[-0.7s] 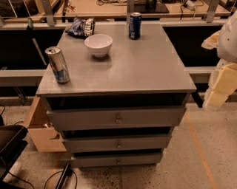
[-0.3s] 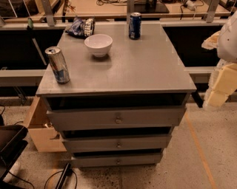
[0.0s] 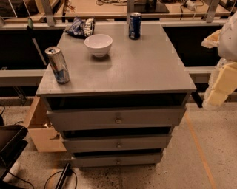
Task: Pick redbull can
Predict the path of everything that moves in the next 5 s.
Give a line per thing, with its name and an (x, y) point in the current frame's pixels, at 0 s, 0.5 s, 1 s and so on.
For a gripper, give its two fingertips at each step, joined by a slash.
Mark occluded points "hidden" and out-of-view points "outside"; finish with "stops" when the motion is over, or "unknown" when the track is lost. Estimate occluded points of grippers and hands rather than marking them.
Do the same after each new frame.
robot gripper: (209, 107)/(203, 44) (190, 99)/(191, 35) (163, 88)/(171, 27) (140, 81)/(154, 22) (132, 80)/(148, 22) (117, 80)/(135, 24) (87, 79)/(107, 30) (57, 78)/(79, 37) (42, 76)/(63, 43) (38, 72)/(55, 48) (39, 66)/(53, 51)

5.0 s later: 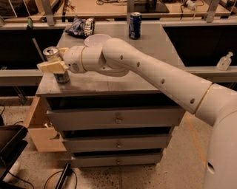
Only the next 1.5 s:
silver and blue Red Bull can: (57, 65) (57, 57) (57, 49) (57, 44)
robot gripper: (39, 66)/(53, 51) (39, 59)/(53, 42) (39, 51)/(54, 34) (40, 46)/(54, 28)

